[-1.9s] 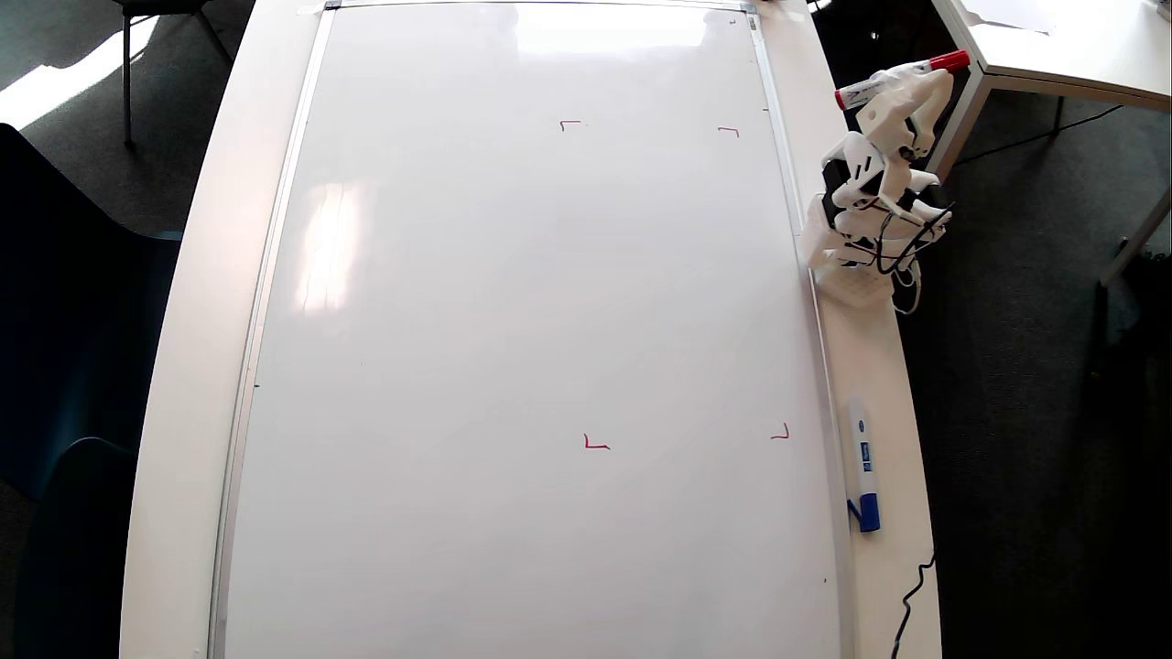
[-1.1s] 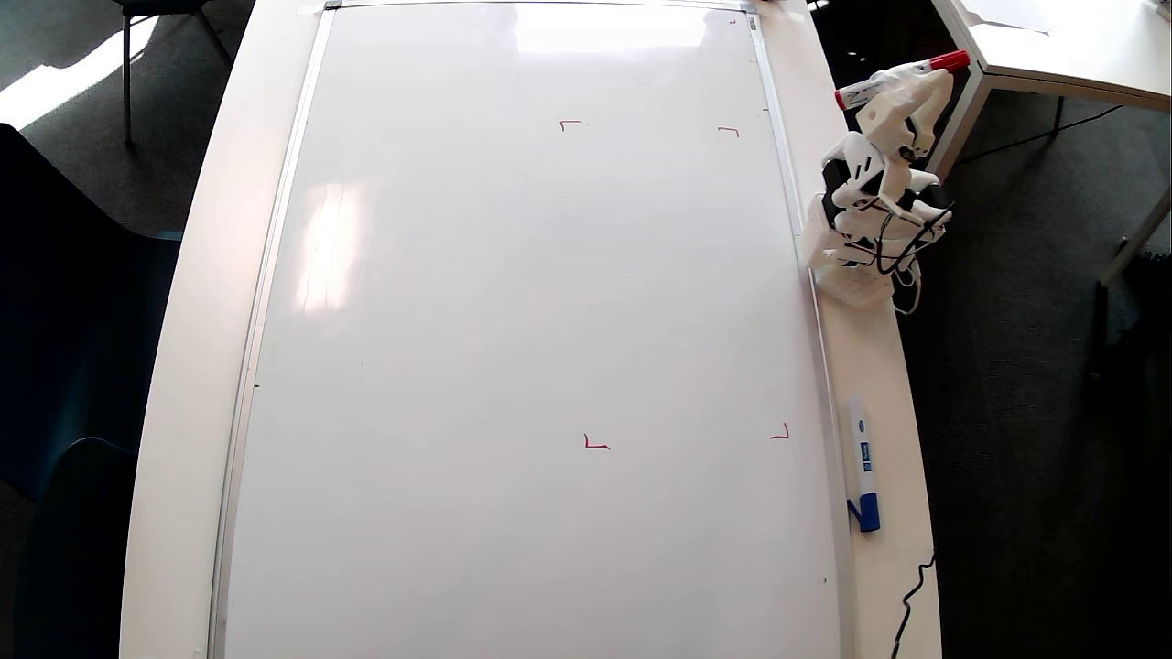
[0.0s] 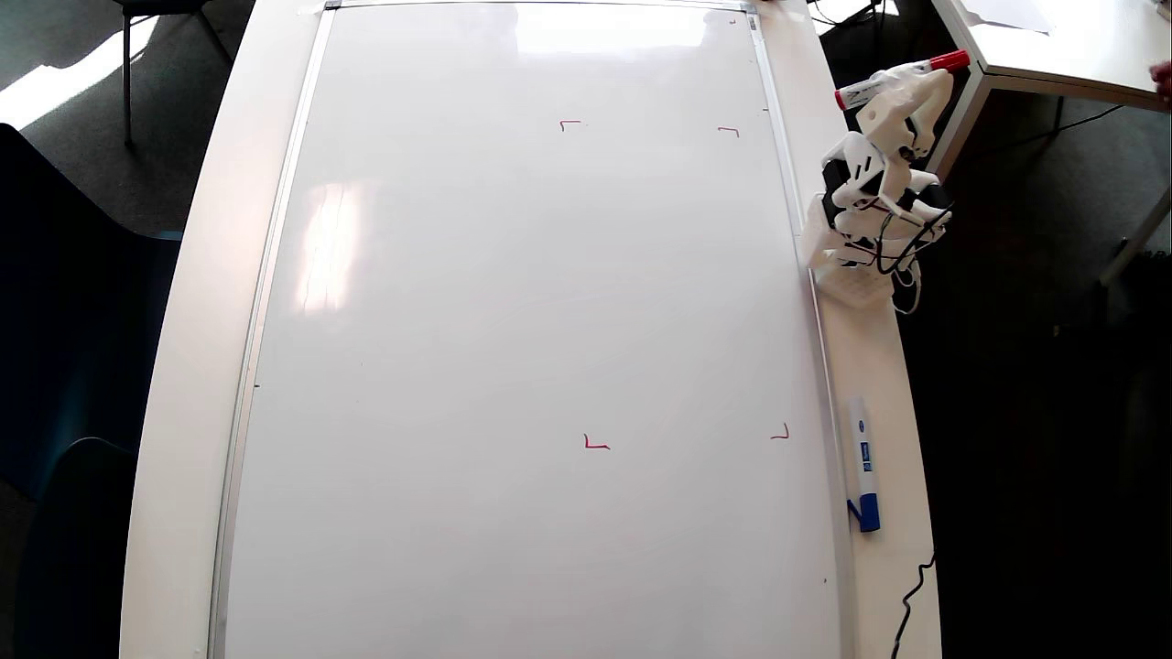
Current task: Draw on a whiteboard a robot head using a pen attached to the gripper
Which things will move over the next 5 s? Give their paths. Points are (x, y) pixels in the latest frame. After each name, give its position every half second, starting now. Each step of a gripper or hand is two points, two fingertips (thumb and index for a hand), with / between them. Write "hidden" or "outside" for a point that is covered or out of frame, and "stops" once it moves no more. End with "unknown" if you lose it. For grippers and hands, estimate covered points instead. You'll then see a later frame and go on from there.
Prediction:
white marker with red end: (896, 81) (896, 81) (896, 81) (896, 81) (896, 81) (896, 81) (896, 81) (896, 81) (896, 81) (896, 81) (870, 65)
red marker cap: (949, 62) (950, 60) (1013, 9) hidden hidden hidden hidden hidden hidden hidden hidden
human hand: (1157, 92)/(1150, 71) (971, 64)/(963, 40) (1018, 16)/(1013, 2) outside outside outside outside outside outside outside outside
gripper: (951, 71)/(951, 71) (951, 71)/(951, 71) (951, 71)/(951, 71) (951, 71)/(951, 71) (951, 71)/(951, 71) (951, 71)/(951, 71) (951, 71)/(951, 71) (951, 71)/(951, 71) (951, 71)/(951, 71) (951, 71)/(951, 71) (936, 52)/(936, 51)

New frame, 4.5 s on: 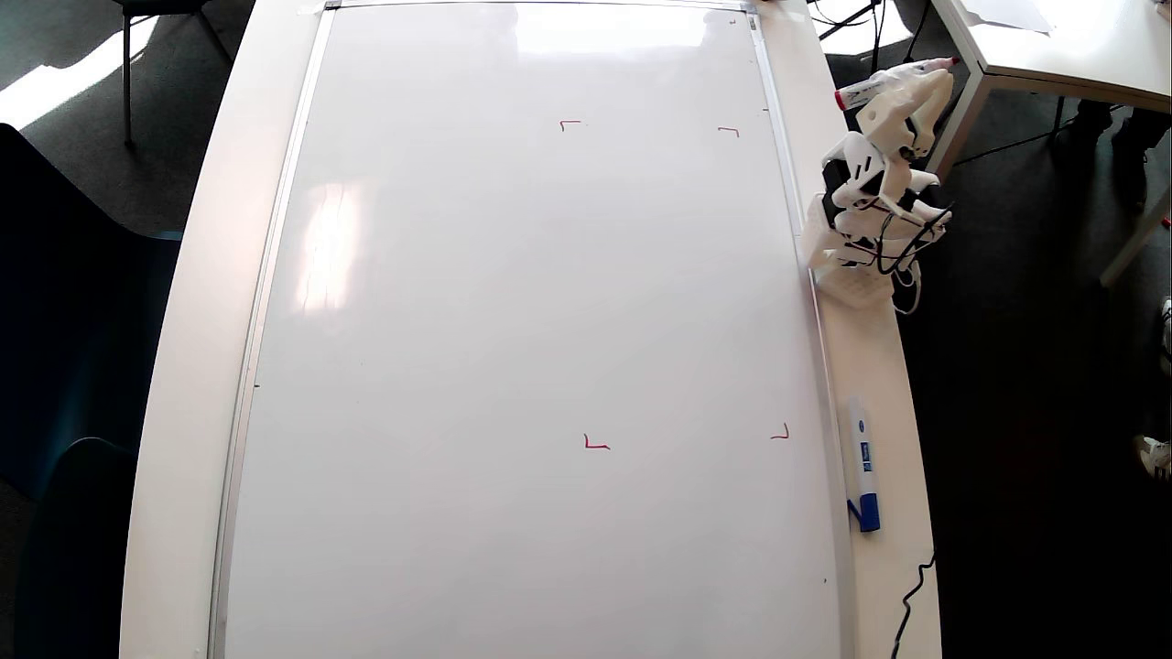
white marker with red end: (896, 81) (870, 65) (844, 50) (820, 40) (764, 43) (704, 66) (690, 119) (714, 170) (759, 185) (756, 216) (753, 264)
gripper: (951, 71)/(951, 71) (936, 52)/(936, 51) (861, 22)/(861, 21) (830, 13)/(830, 13) (755, 10)/(755, 10) (658, 54)/(658, 54) (620, 103)/(620, 103) (680, 202)/(680, 202) (725, 230)/(725, 230) (733, 270)/(733, 270) (730, 313)/(730, 313)

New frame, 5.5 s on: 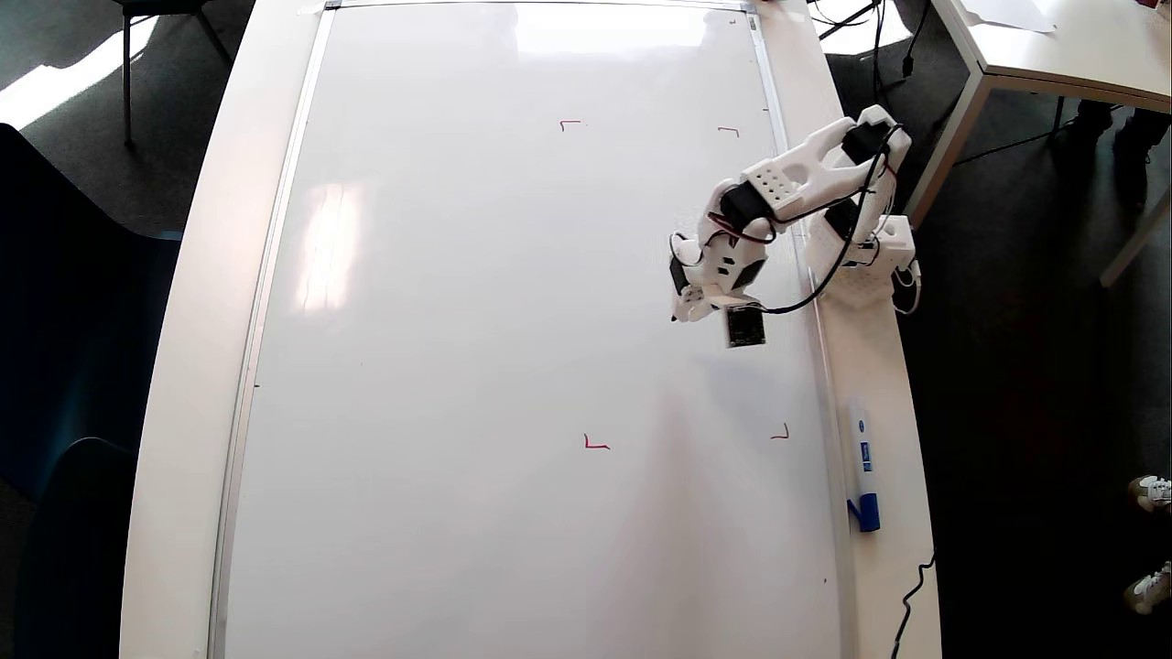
white marker with red end: (716, 280) (694, 290) (672, 300) (663, 306) (674, 300) (723, 287) (740, 289) (738, 242) (736, 189) (734, 158) (732, 145)
gripper: (681, 327)/(680, 327) (634, 339)/(634, 339) (627, 348)/(627, 348) (629, 352)/(629, 351) (652, 343)/(652, 343) (709, 333)/(709, 333) (728, 329)/(728, 329) (712, 282)/(712, 282) (707, 223)/(707, 223) (697, 183)/(697, 183) (697, 163)/(697, 163)

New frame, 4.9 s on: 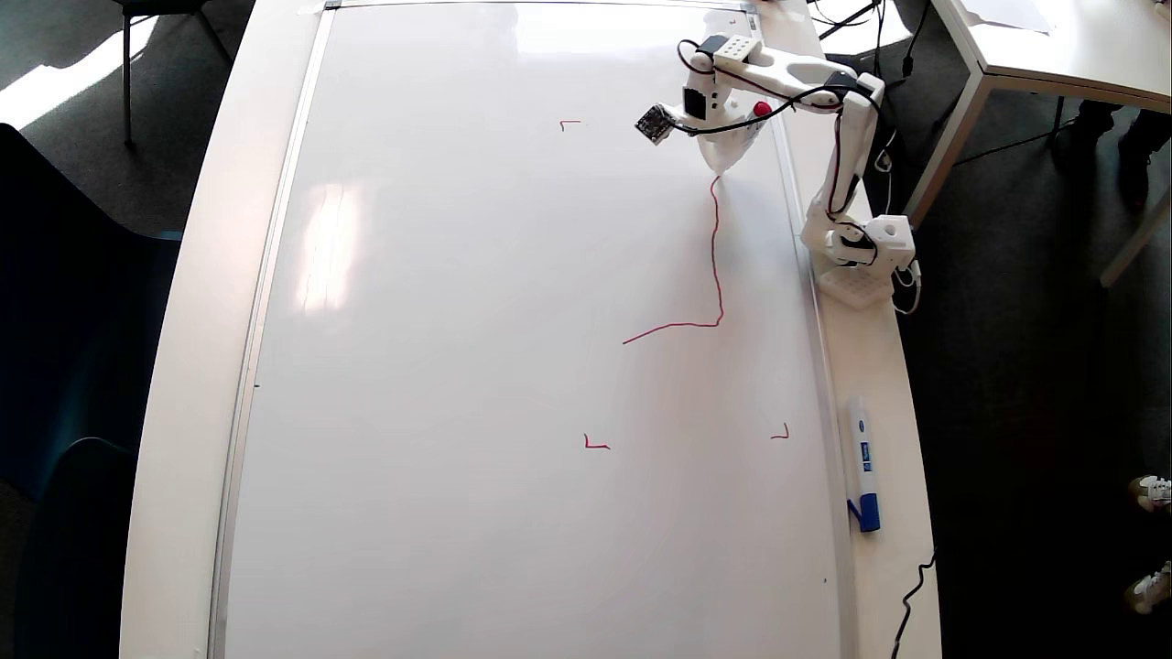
white marker with red end: (740, 145) (699, 149) (657, 156) (629, 179) (626, 221) (641, 275) (654, 305) (660, 319) (674, 283) (685, 261) (677, 271)
gripper: (703, 168)/(703, 168) (663, 165)/(663, 165) (614, 178)/(614, 178) (586, 201)/(586, 200) (587, 249)/(587, 249) (599, 311)/(599, 310) (615, 346)/(615, 346) (621, 361)/(621, 361) (625, 326)/(625, 326) (644, 282)/(644, 281) (632, 301)/(632, 301)

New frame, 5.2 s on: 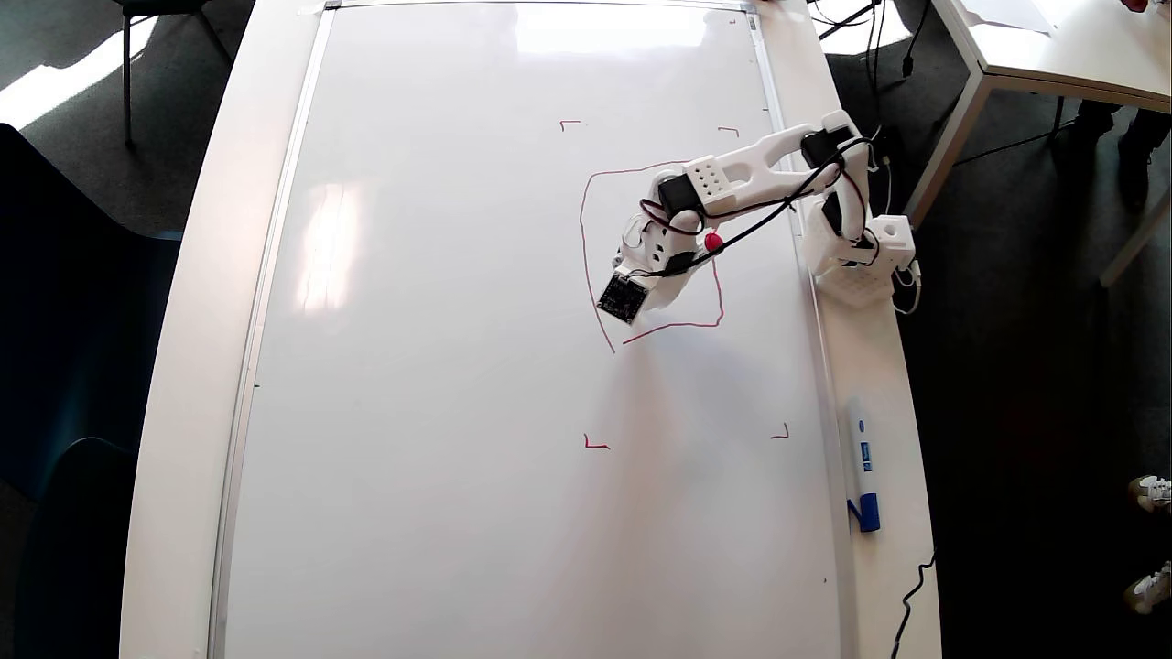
white marker with red end: (670, 276) (667, 282) (683, 278) (701, 263) (692, 255) (679, 276) (677, 269) (685, 236) (690, 201) (683, 191) (669, 188)
gripper: (627, 308)/(627, 308) (622, 316)/(622, 316) (647, 315)/(647, 315) (667, 291)/(667, 291) (638, 277)/(638, 276) (629, 315)/(629, 314) (624, 304)/(624, 304) (633, 266)/(633, 266) (638, 224)/(638, 224) (635, 200)/(635, 200) (613, 204)/(613, 204)

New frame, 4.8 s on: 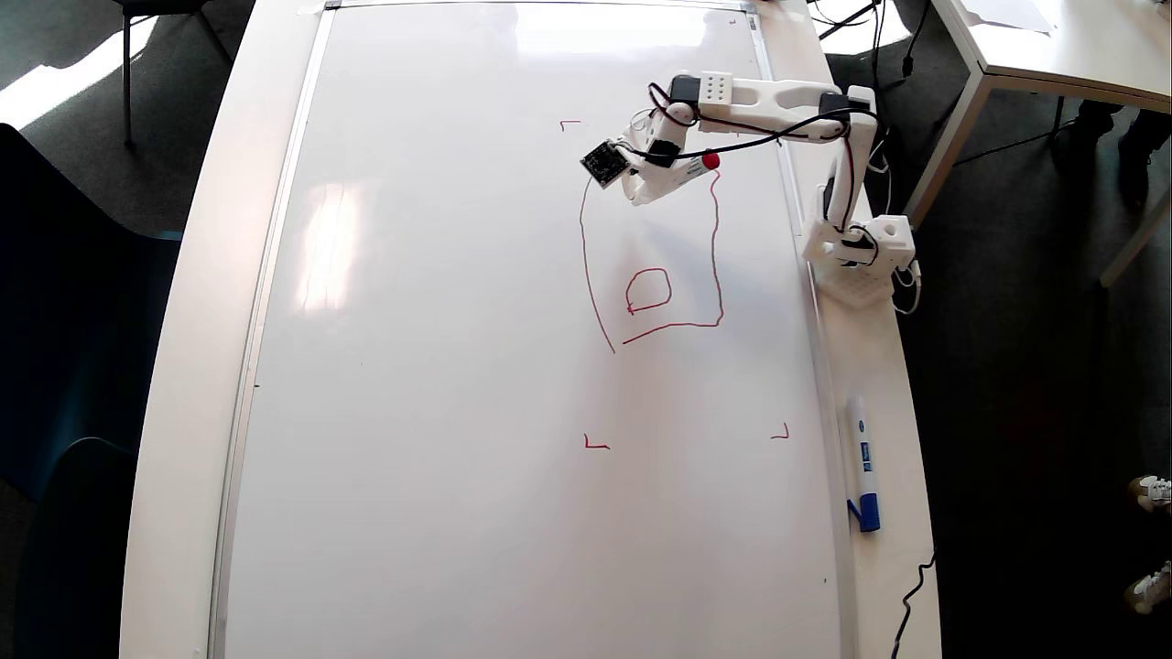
white marker with red end: (670, 183) (666, 194) (663, 203) (683, 200) (700, 197) (685, 200) (670, 203) (684, 202) (697, 200) (718, 216) (709, 221)
gripper: (619, 198)/(619, 198) (609, 213)/(609, 213) (616, 227)/(616, 227) (637, 230)/(637, 230) (669, 214)/(669, 214) (643, 194)/(643, 194) (623, 223)/(623, 223) (617, 212)/(617, 212) (635, 212)/(635, 212) (670, 241)/(670, 241) (659, 245)/(659, 245)

